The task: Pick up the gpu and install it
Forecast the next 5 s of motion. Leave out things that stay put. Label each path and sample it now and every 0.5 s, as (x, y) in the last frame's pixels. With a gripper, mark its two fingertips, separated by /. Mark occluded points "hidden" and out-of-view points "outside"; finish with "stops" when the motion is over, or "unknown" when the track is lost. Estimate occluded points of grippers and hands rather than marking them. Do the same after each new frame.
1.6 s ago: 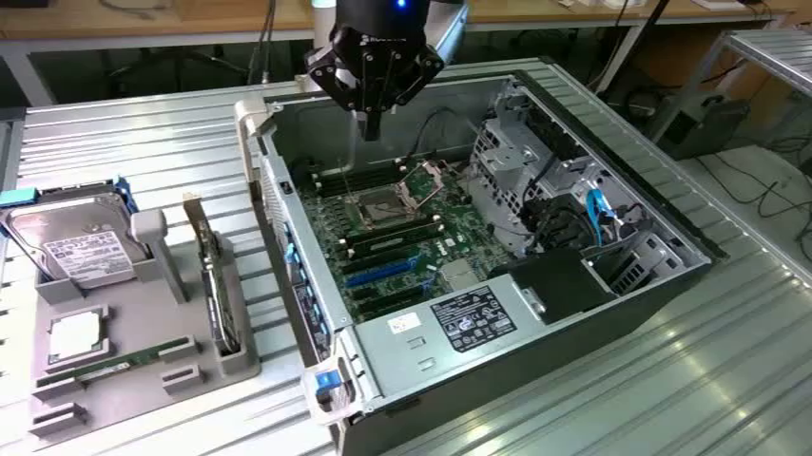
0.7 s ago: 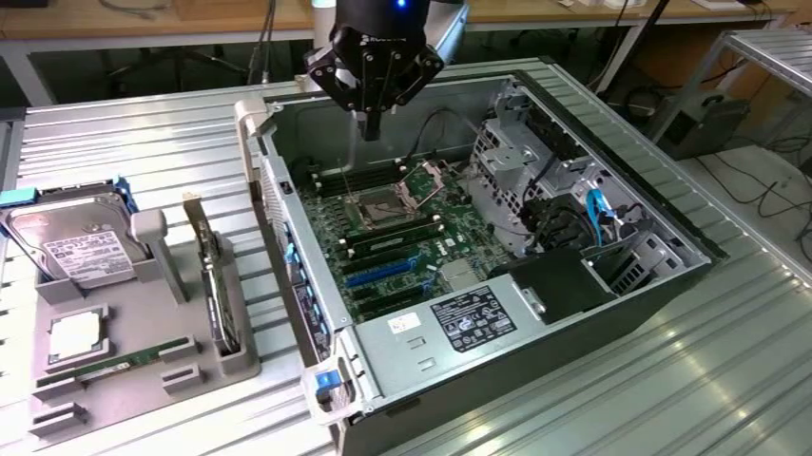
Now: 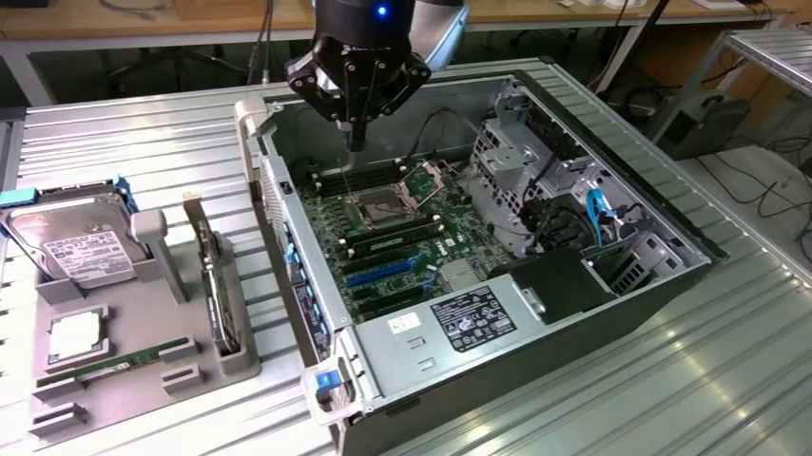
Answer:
gripper: (356, 146)/(355, 146) (330, 158)/(329, 158) (312, 166)/(311, 166) (294, 174)/(293, 174) (276, 183)/(276, 183) (255, 196)/(255, 196) (231, 210)/(230, 210) (209, 220)/(208, 221) stops

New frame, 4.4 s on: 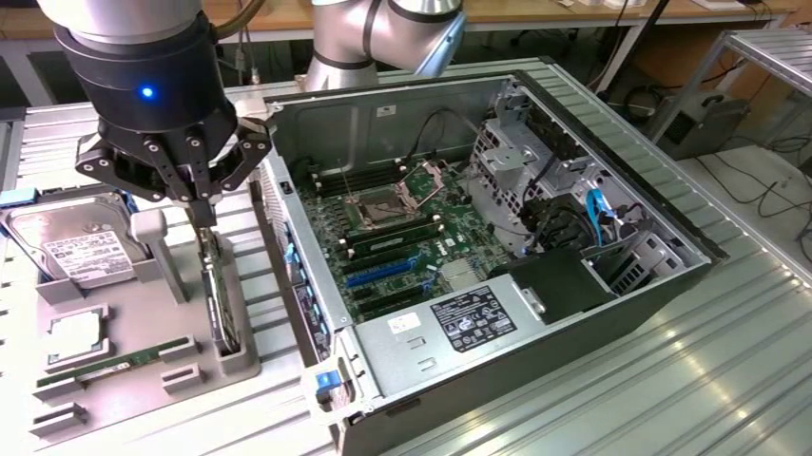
gripper: (208, 220)/(208, 221) (208, 220)/(208, 221) (216, 219)/(201, 222) (223, 219)/(191, 225) (214, 228)/(182, 234) (214, 238)/(182, 244) (215, 246)/(184, 252) (216, 255)/(186, 261) (218, 262)/(188, 268) (220, 266)/(191, 272) (222, 271)/(193, 277)

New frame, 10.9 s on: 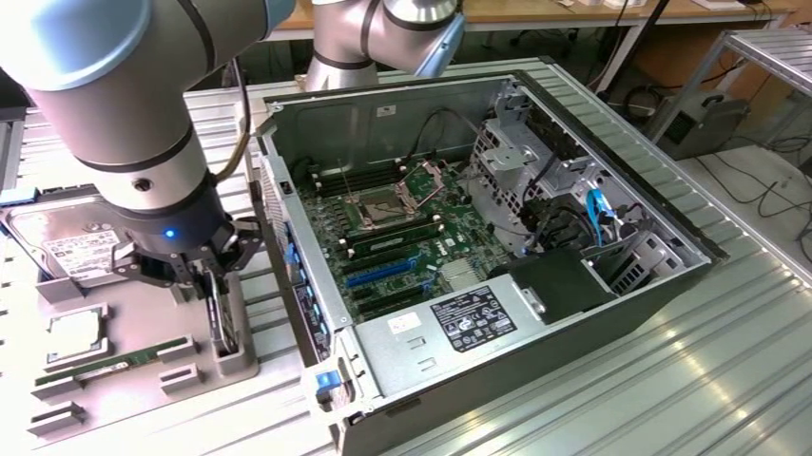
graphics card with fan: (213, 282) (212, 279) (211, 275) (208, 267) (202, 252) (197, 236) (193, 219) (202, 193) (210, 167) (219, 141) (238, 124)
gripper: (224, 288)/(208, 292) (224, 286)/(208, 290) (222, 280)/(206, 284) (218, 271)/(201, 275) (213, 256)/(195, 260) (209, 240)/(190, 244) (205, 220)/(185, 224) (205, 199)/(184, 202) (212, 170)/(190, 173) (223, 143)/(200, 145) (244, 115)/(221, 117)

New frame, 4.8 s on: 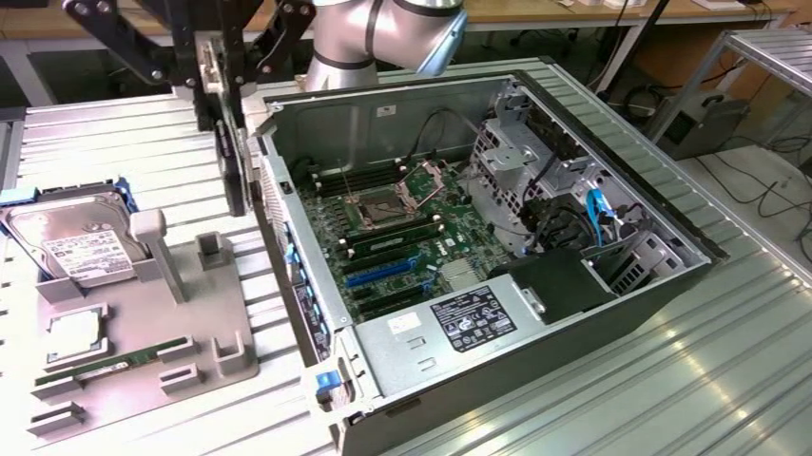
graphics card with fan: (225, 125) (257, 121) (289, 117) (322, 112) (354, 108) (372, 110) (391, 113) (409, 115) (428, 118) (439, 121) (443, 122)
gripper: (233, 125)/(210, 127) (263, 106)/(240, 108) (300, 99)/(278, 101) (332, 96)/(312, 98) (359, 95)/(340, 97) (385, 96)/(368, 97) (411, 100)/(394, 101) (428, 105)/(412, 106) (441, 109)/(426, 111) (452, 112)/(437, 114) (454, 114)/(440, 116)

